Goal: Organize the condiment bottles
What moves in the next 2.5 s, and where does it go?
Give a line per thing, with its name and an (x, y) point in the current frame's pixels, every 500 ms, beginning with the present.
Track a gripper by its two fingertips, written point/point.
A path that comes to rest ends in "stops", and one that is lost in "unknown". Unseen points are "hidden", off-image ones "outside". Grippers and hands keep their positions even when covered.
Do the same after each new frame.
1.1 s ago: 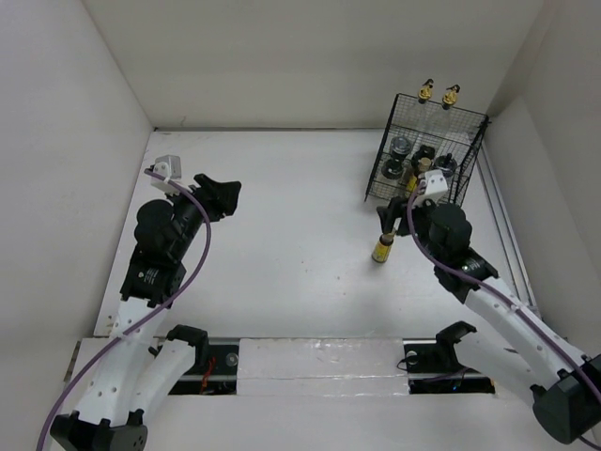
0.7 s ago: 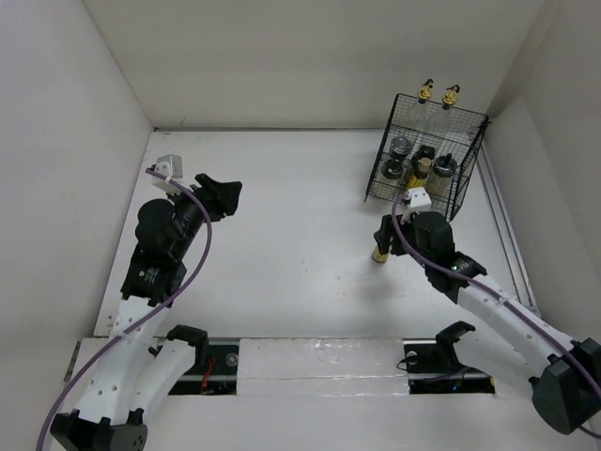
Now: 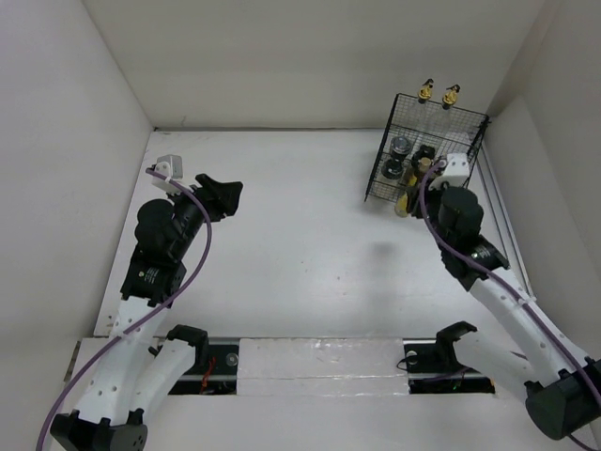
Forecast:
yellow-labeled bottle: (406, 201) (442, 179) (441, 184) (436, 191) hidden hidden
robot's left gripper: (218, 185)/(240, 182) (217, 186)/(243, 182) (217, 187)/(248, 182) (216, 187)/(250, 182) (213, 187)/(247, 181) (206, 186)/(240, 181)
robot's right gripper: (410, 186)/(422, 186) (454, 164)/(465, 167) (442, 172)/(453, 174) (439, 169)/(458, 174) (429, 141)/(465, 142) (349, 187)/(374, 159)

